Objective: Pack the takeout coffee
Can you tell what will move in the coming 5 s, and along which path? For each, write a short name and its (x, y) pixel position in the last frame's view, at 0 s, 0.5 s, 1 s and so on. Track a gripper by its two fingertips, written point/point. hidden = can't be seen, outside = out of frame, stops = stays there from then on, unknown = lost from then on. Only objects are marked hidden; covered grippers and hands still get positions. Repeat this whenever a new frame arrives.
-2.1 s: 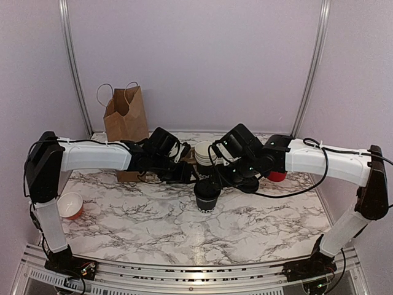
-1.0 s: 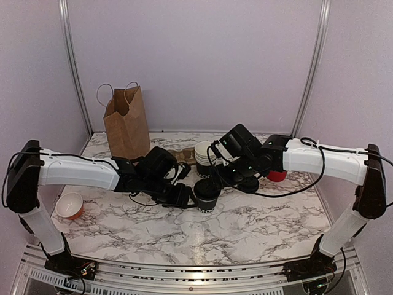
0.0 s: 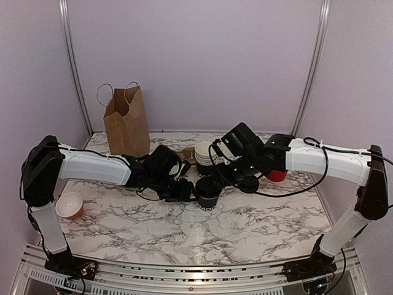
robot's left gripper: (186, 199)/(198, 199) (184, 191)/(195, 191) (187, 187)/(199, 186) (186, 184)/(197, 183) (191, 175)/(195, 175) (202, 191)/(205, 192) (198, 195)/(201, 195) (200, 186)/(204, 186) (196, 194)/(200, 195) (201, 165)/(205, 165) (207, 184)/(211, 184)

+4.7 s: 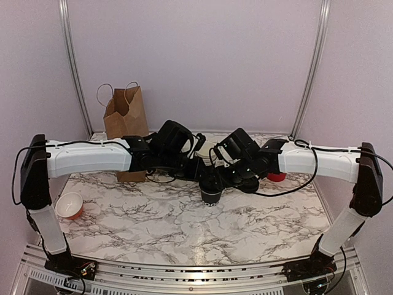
robot's left gripper: (205, 176)/(209, 176) (203, 181)/(208, 181) (203, 178)/(208, 179) (199, 192)/(204, 193) (199, 175)/(204, 175) (196, 196)/(201, 196) (197, 152)/(202, 152) (200, 179)/(205, 179) (194, 153)/(200, 152) (204, 184)/(209, 183) (197, 160)/(202, 160)

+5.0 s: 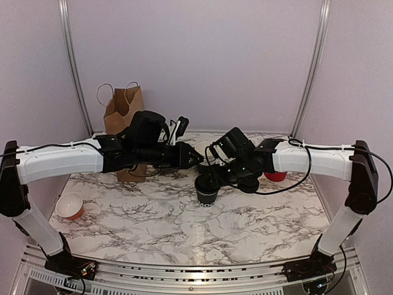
black lidded coffee cup: (207, 190) (209, 190) (207, 191) (207, 191) (207, 191) (207, 191) (206, 190) (216, 189) (247, 196) (277, 201) (282, 201)
robot's left gripper: (197, 161)/(203, 160) (204, 186)/(209, 186) (194, 186)/(200, 186) (190, 179)/(195, 179) (176, 162)/(183, 161) (171, 162)/(180, 161) (168, 160)/(179, 159) (164, 158)/(180, 156) (160, 149)/(181, 146) stops
robot's right gripper: (207, 183)/(217, 181) (207, 183)/(218, 180) (206, 183)/(218, 180) (204, 180)/(223, 176) (196, 184)/(217, 176) (199, 186)/(217, 178) (200, 185)/(217, 179) (207, 177)/(225, 171) (243, 186)/(261, 184) (277, 192)/(295, 194) (278, 192)/(296, 194)

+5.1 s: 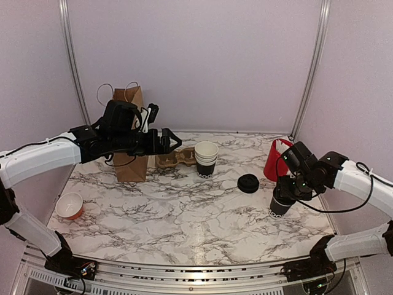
brown paper bag: (128, 134) (128, 134) (128, 134) (128, 134) (128, 134) (128, 134) (129, 134) (126, 135) (121, 135) (116, 137) (122, 152)
robot's left gripper: (159, 145)/(180, 143) (159, 144)/(180, 141) (157, 143)/(178, 140) (133, 101)/(158, 94) (79, 90)/(105, 80) (89, 109)/(112, 102) (97, 117)/(112, 113) (104, 116)/(107, 115) (102, 114)/(102, 114) (96, 118)/(97, 118) (97, 136)/(97, 136)
robot's right gripper: (277, 191)/(296, 193) (275, 188)/(297, 191) (273, 168)/(296, 172) (262, 142)/(285, 145) (254, 133)/(277, 135) (254, 136)/(277, 138) (253, 138)/(275, 141) (253, 143)/(274, 146) (252, 142)/(273, 145) (244, 142)/(265, 144) (210, 125)/(231, 125)

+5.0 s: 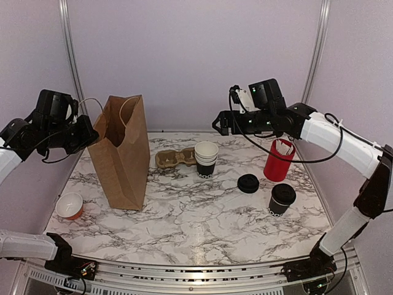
brown paper bag: (122, 152) (118, 164) (104, 171) (106, 178) stops
cardboard cup carrier: (177, 157) (177, 157) (177, 157) (177, 157) hidden (179, 157) (178, 158) (177, 159) (178, 159) (176, 161) (168, 172)
robot's left gripper: (97, 135)/(97, 135) (84, 149)/(85, 148) (74, 157)/(77, 154) (67, 154)/(75, 149) (65, 152)/(73, 146) (66, 152)/(74, 146) (68, 150)/(76, 144) (71, 149)/(79, 143) stops
robot's right gripper: (213, 126)/(234, 125) (164, 144)/(185, 139) (155, 158)/(175, 154) (161, 157)/(180, 155) (154, 166)/(171, 160) (155, 176)/(167, 168) (158, 178)/(161, 176) (154, 171)/(165, 163) (158, 172)/(170, 166) (158, 170)/(161, 169) (156, 182)/(156, 181)

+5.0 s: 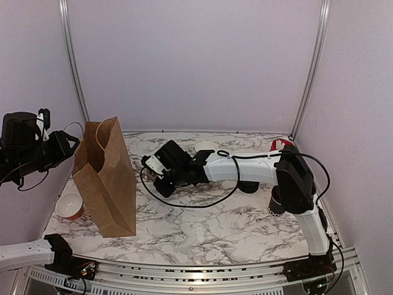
brown paper bag: (106, 178) (106, 178) (106, 178) (106, 178) (106, 178) (106, 178) (106, 178) (106, 178) (104, 171) (105, 167) (112, 172)
cardboard cup carrier: (167, 173) (179, 197) (185, 208) (185, 206) (185, 206) (185, 207) (184, 207) (183, 204) (182, 200) (183, 192) (184, 186)
robot's left gripper: (71, 147)/(79, 141) (62, 136)/(72, 129) (56, 132)/(66, 124) (45, 132)/(57, 122) (43, 136)/(57, 125) (60, 149)/(82, 138) (67, 150)/(83, 144) (78, 151)/(83, 149) (80, 146)/(80, 146) (87, 135)/(87, 135) (104, 146)/(104, 146)
robot's right gripper: (158, 186)/(159, 186) (174, 226)/(177, 221) (166, 219)/(176, 203) (181, 206)/(190, 192) (180, 209)/(187, 198) (180, 208)/(185, 200) (179, 207)/(184, 199) (179, 203)/(185, 196) (179, 199)/(185, 192) (180, 188)/(186, 180) (184, 173)/(191, 166)

